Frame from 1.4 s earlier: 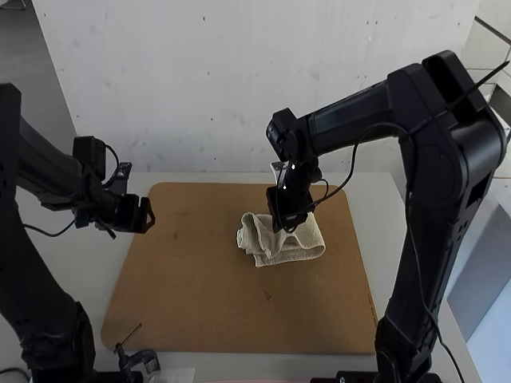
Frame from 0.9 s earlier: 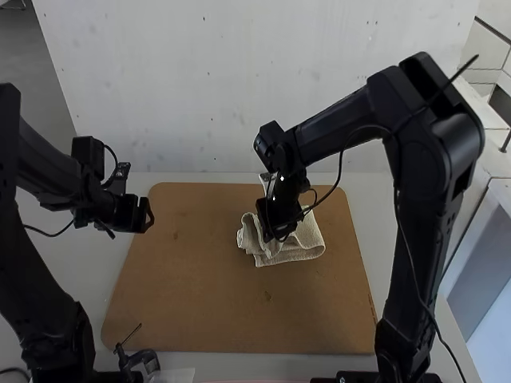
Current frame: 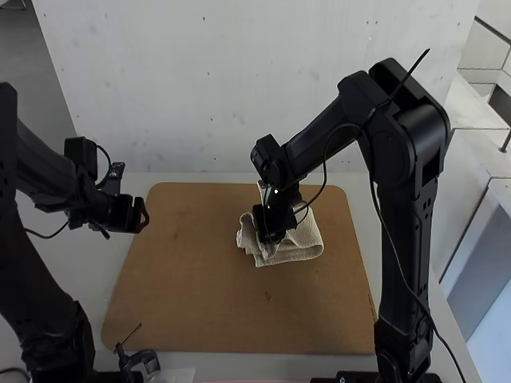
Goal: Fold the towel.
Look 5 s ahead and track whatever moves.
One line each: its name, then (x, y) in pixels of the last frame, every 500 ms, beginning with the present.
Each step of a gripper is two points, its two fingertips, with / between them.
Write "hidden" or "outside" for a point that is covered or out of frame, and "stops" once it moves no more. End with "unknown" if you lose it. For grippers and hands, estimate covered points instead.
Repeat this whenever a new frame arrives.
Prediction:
left gripper: (148, 221)/(144, 210) (148, 221)/(144, 210) (148, 220)/(144, 210) (149, 220)/(144, 210) (149, 220)/(145, 209) (150, 219)/(145, 209) (150, 219)/(145, 209) (150, 219)/(145, 209) (150, 207)/(145, 198) (151, 185)/(139, 181) (149, 181)/(120, 183)
right gripper: (264, 243)/(270, 243) (258, 239)/(264, 239) (251, 235)/(257, 235) (252, 232)/(259, 232) (259, 231)/(266, 231) (266, 229)/(272, 229) (264, 239)/(270, 238) (262, 229)/(268, 228) (292, 180)/(299, 180) (334, 144)/(342, 144) (354, 155)/(363, 157)

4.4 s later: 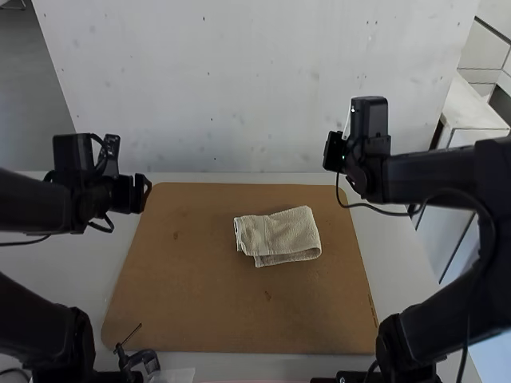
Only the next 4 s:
left gripper: (151, 186)/(143, 180) (150, 183)/(123, 186) (145, 175)/(109, 172) (137, 171)/(99, 163) (135, 168)/(95, 158) (133, 164)/(91, 152) (133, 164)/(90, 152) (140, 173)/(100, 160) (143, 192)/(104, 182)
right gripper: (330, 140)/(338, 140) (350, 158)/(359, 159) (366, 143)/(377, 148) (378, 156)/(393, 161) (372, 169)/(402, 178) (366, 183)/(412, 194) (363, 187)/(414, 198) stops

